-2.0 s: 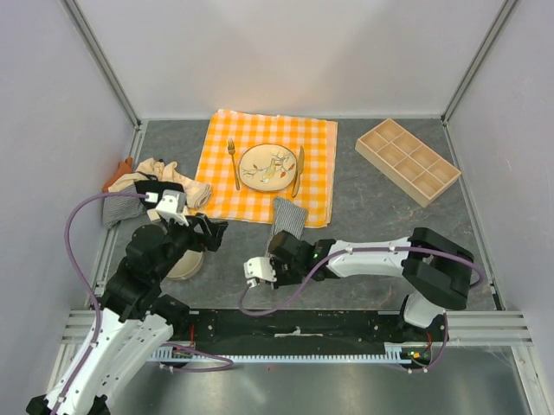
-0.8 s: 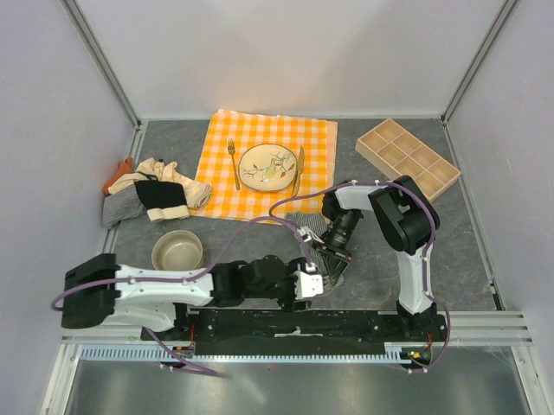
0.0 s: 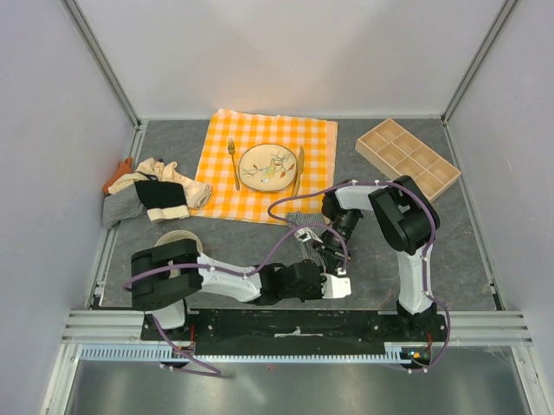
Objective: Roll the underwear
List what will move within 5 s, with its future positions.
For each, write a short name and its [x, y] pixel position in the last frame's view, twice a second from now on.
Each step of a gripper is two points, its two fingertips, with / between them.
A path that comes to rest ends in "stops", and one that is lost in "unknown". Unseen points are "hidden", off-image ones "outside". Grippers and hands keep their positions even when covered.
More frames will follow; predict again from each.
grey striped underwear: [317, 248] [316, 247] [315, 242] [315, 235] [310, 231] [314, 239] [319, 247] [320, 247] [323, 244] [325, 241] [326, 240]
robot's left gripper: [325, 282]/[326, 286] [323, 280]/[323, 280] [317, 275]/[317, 275] [315, 271]/[315, 271] [304, 259]/[310, 261] [292, 286]/[296, 303] [319, 273]/[321, 293] [322, 267]/[323, 280] [322, 275]/[322, 275] [324, 268]/[324, 268] [328, 266]/[328, 266]
robot's right gripper: [331, 282]/[331, 282] [336, 261]/[334, 255] [343, 265]/[338, 247] [330, 282]/[320, 263] [322, 268]/[321, 265] [326, 273]/[325, 271] [326, 278]/[326, 276] [327, 278]/[326, 275] [341, 261]/[340, 251] [356, 267]/[352, 243] [339, 278]/[330, 254]

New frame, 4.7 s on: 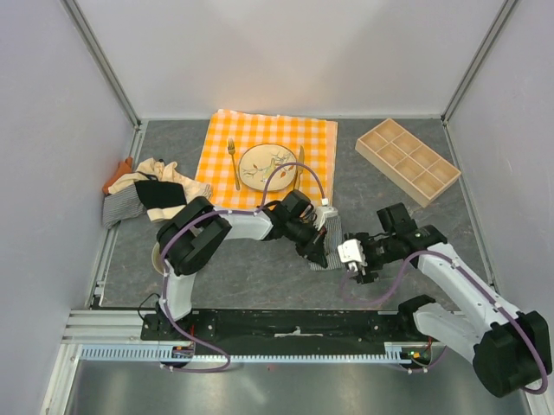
grey striped underwear: [325, 242] [326, 238] [326, 242] [329, 253] [332, 258] [334, 256] [339, 253] [341, 253] [337, 250] [335, 249] [338, 261]
robot's left gripper: [326, 266]/[326, 266] [327, 264]/[329, 265] [297, 264]/[303, 271] [315, 286]/[317, 304] [330, 273]/[331, 289] [330, 278]/[330, 278] [333, 272]/[333, 272] [335, 265]/[335, 265] [334, 262]/[335, 262] [305, 257]/[310, 264] [326, 271]/[328, 290]
robot's right gripper: [348, 277]/[341, 251] [337, 273]/[330, 255] [337, 266]/[335, 261] [339, 277]/[337, 274] [340, 280]/[338, 277] [341, 280]/[339, 276] [352, 260]/[350, 245] [357, 274]/[352, 245] [349, 274]/[343, 255] [347, 267]/[345, 261] [346, 278]/[344, 273]

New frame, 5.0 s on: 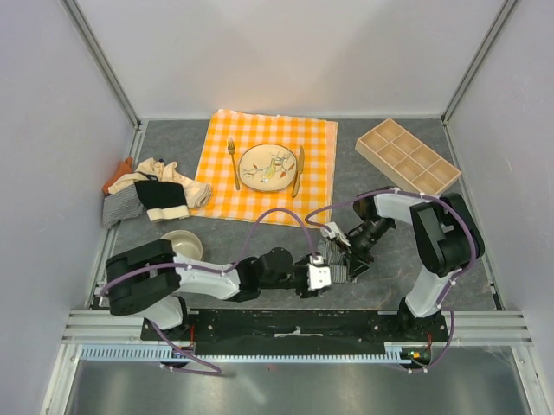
grey striped underwear: [338, 262] [338, 262] [344, 260] [351, 256] [351, 256] [349, 259] [346, 262] [343, 266] stops
robot's left gripper: [329, 268]/[331, 287] [334, 271]/[333, 281] [335, 273]/[335, 273] [341, 267]/[341, 267] [345, 265]/[345, 265] [325, 259]/[330, 264] [291, 256]/[300, 268] [294, 261]/[306, 272] [313, 260]/[322, 270] [324, 259]/[334, 270] [334, 268]/[334, 268]
robot's right gripper: [347, 279]/[345, 275] [348, 281]/[345, 276] [357, 255]/[357, 238] [361, 268]/[358, 240] [359, 278]/[353, 253] [353, 263]/[351, 256] [347, 272]/[344, 267] [342, 273]/[341, 269] stops

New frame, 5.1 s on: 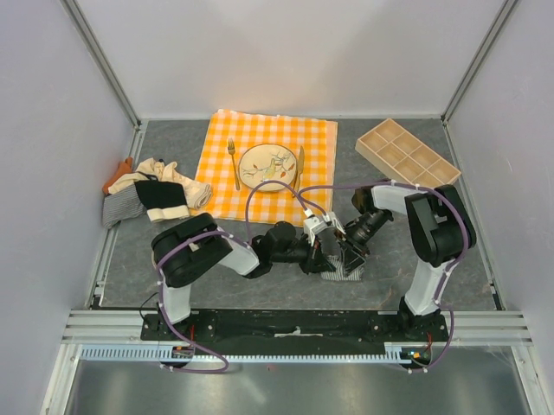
grey striped underwear: [342, 270] [343, 264] [338, 269] [338, 272] [338, 272] [336, 273] [334, 273] [357, 241] [387, 198] [426, 178] [428, 176]
robot's left gripper: [334, 268]/[334, 268] [336, 262]/[336, 262] [330, 269]/[330, 269] [331, 271]/[331, 271] [331, 271]/[331, 271] [326, 271]/[327, 271] [309, 267]/[316, 273] [284, 252]/[296, 261] [247, 227]/[266, 246] [252, 240]/[269, 258] [252, 240]/[268, 258]
robot's right gripper: [344, 274]/[342, 269] [350, 266]/[349, 252] [344, 260]/[344, 244] [337, 270]/[337, 255] [334, 276]/[334, 266] [332, 275]/[332, 271] [331, 275]/[331, 272] [336, 267]/[336, 262] [379, 208]/[379, 201] [424, 178]/[427, 172] [425, 178]/[427, 172]

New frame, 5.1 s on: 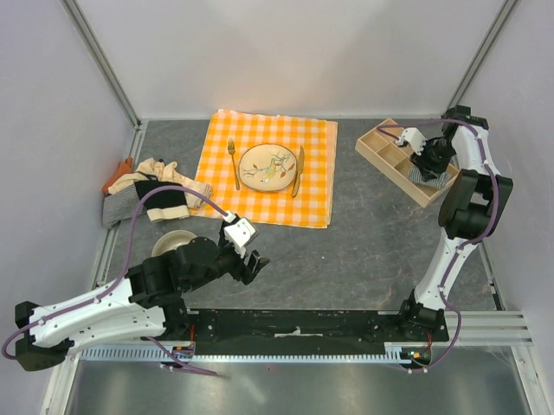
grey striped underwear: [428, 176] [426, 184] [414, 191] stops
wooden compartment tray: [408, 162] [406, 164] [398, 169] stops
robot's right gripper: [425, 179]/[427, 173] [421, 189]/[423, 183] [409, 196]/[411, 190] [408, 200]/[411, 195] [410, 201]/[413, 196] [411, 197]/[413, 192] [411, 196]/[415, 190] [411, 196]/[417, 187] [414, 194]/[417, 189] [416, 193]/[416, 193] [414, 198]/[415, 197]

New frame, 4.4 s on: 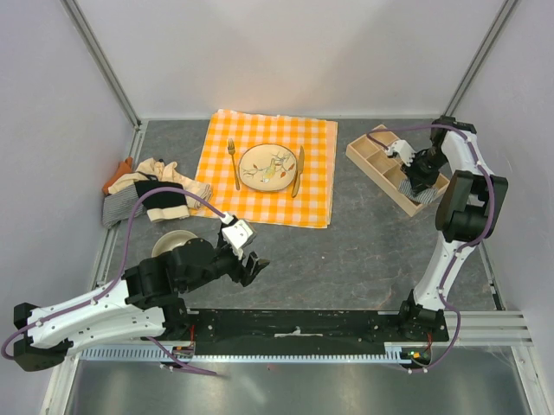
robot's right gripper: [416, 192]/[416, 192] [415, 197]/[415, 197] [414, 203]/[414, 201] [414, 199]/[415, 197] [415, 200]/[418, 194] [416, 197]/[419, 191] [416, 199]/[421, 191] [422, 197]/[427, 191] [424, 196]/[424, 196] [421, 201]/[421, 201] [423, 188]/[428, 181]

